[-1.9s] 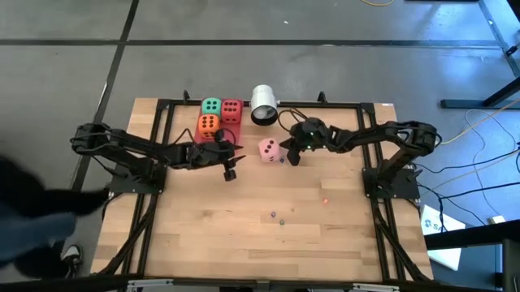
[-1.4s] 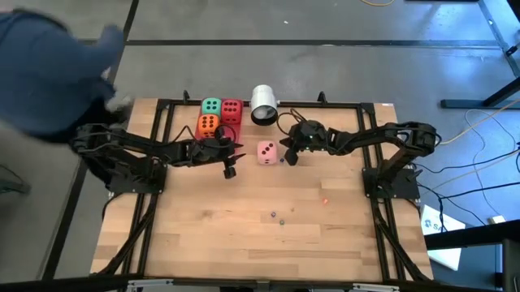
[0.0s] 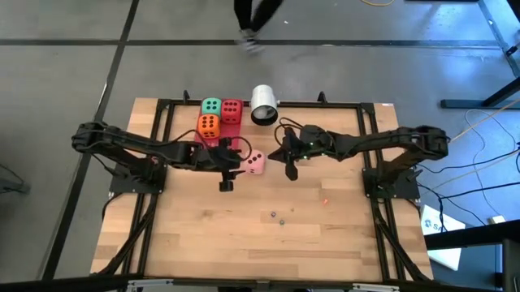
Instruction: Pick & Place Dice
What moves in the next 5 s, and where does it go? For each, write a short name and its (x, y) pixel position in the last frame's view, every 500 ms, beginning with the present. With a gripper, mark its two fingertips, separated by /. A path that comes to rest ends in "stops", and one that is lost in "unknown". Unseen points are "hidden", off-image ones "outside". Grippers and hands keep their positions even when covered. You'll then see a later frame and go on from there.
robot's left gripper: (245, 164)/(245, 173) (251, 173)/(250, 186) (259, 175)/(258, 187) (256, 173)/(256, 187) (256, 170)/(255, 183) (256, 165)/(255, 177) (257, 166)/(255, 178) (255, 166)/(254, 176) (254, 169)/(254, 173) stops
robot's right gripper: (268, 157)/(268, 156) (284, 160)/(284, 159) (298, 171)/(298, 170) (298, 178)/(298, 177) stops

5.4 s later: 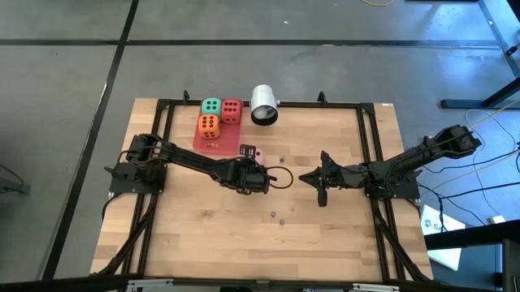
large pink die: (253, 160) (241, 143) (233, 129) stops
robot's left gripper: (254, 165)/(254, 167) (247, 152)/(247, 154) (231, 131)/(232, 132) (230, 129)/(230, 130) (231, 127)/(231, 127) (229, 127)/(229, 128) (231, 126)/(231, 129) (231, 126)/(233, 134) (239, 150)/(241, 159) (243, 182)/(241, 192) (244, 190)/(240, 200)

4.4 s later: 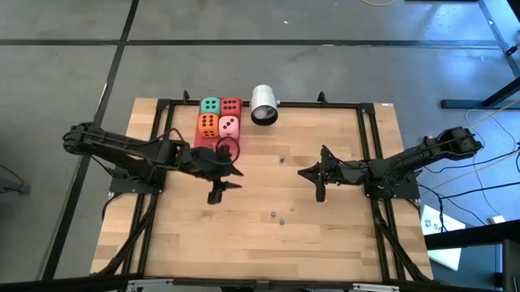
robot's left gripper: (242, 175)/(241, 185) (243, 191)/(240, 201) (250, 174)/(248, 183) (250, 170)/(249, 178) (253, 176)/(251, 183) (253, 163)/(252, 171) stops
robot's right gripper: (298, 173)/(298, 172) (298, 173)/(298, 172) (298, 173)/(298, 172) (297, 168)/(297, 167) (297, 166)/(297, 165) (297, 165)/(297, 164) (292, 172)/(295, 160) (280, 172)/(286, 160) (279, 165)/(285, 155) stops

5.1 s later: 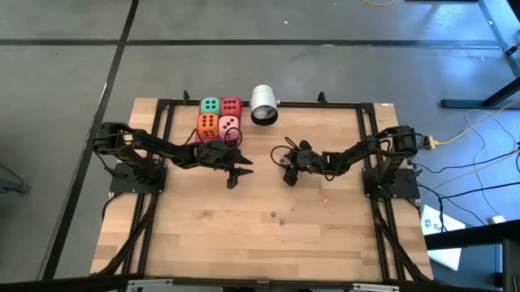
small blue die: (282, 161) hidden (282, 161) (282, 161) (282, 161) (282, 161) (283, 163) (281, 158) (277, 159) (271, 160) (267, 159)
robot's left gripper: (253, 163)/(254, 170) (253, 163)/(254, 170) (253, 166)/(253, 173) (252, 167)/(252, 173) (252, 167)/(252, 173) (252, 167)/(252, 173) (252, 167)/(252, 173) (254, 165)/(255, 171) (260, 161)/(260, 166) (261, 156)/(260, 160) (260, 157)/(260, 161)
robot's right gripper: (279, 164)/(284, 156) (275, 164)/(278, 158) (277, 168)/(280, 161) (281, 168)/(284, 162) (282, 166)/(284, 163) (282, 165)/(284, 163) (283, 165)/(284, 163) (281, 160)/(282, 158) (277, 159)/(278, 156) (270, 162)/(270, 158) (263, 161)/(263, 157)

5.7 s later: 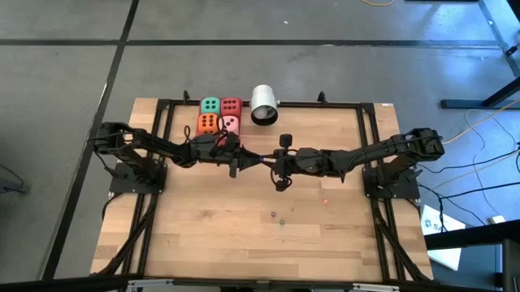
small blue die: (262, 159) (262, 158) (262, 158) (262, 159) (262, 158) (262, 158) (262, 158) (257, 155) (242, 148) (228, 142) (222, 141)
robot's left gripper: (261, 155)/(261, 159) (263, 154)/(262, 158) (262, 154)/(263, 158) (262, 155)/(263, 157) (262, 156)/(262, 157) (263, 156)/(263, 157) (262, 157)/(262, 157) (259, 154)/(259, 155) (242, 145)/(243, 146) (225, 137)/(225, 138) (219, 139)/(219, 139)
robot's right gripper: (261, 160)/(261, 157) (260, 159)/(260, 156) (260, 160)/(260, 157) (260, 160)/(260, 157) (260, 160)/(260, 157) (259, 165)/(259, 156) (259, 164)/(260, 152) (266, 158)/(268, 145) (286, 149)/(289, 136) (312, 149)/(314, 136) (311, 154)/(313, 141)

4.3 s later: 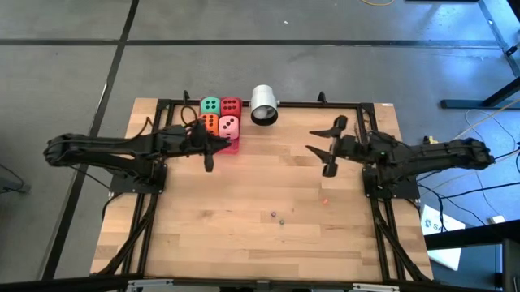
small blue die: (231, 142) (224, 141) (218, 140) hidden hidden hidden hidden hidden hidden hidden hidden
robot's left gripper: (230, 140)/(230, 141) (220, 138)/(220, 138) (216, 136)/(216, 137) (218, 136)/(218, 137) (216, 135)/(217, 135) (216, 141)/(217, 141) (215, 143)/(216, 144) (215, 143)/(217, 144) (215, 141)/(219, 144) (217, 135)/(221, 137) (217, 131)/(220, 133)
robot's right gripper: (306, 146)/(309, 133) (312, 152)/(314, 139) (308, 157)/(309, 145) (304, 159)/(305, 147) stops

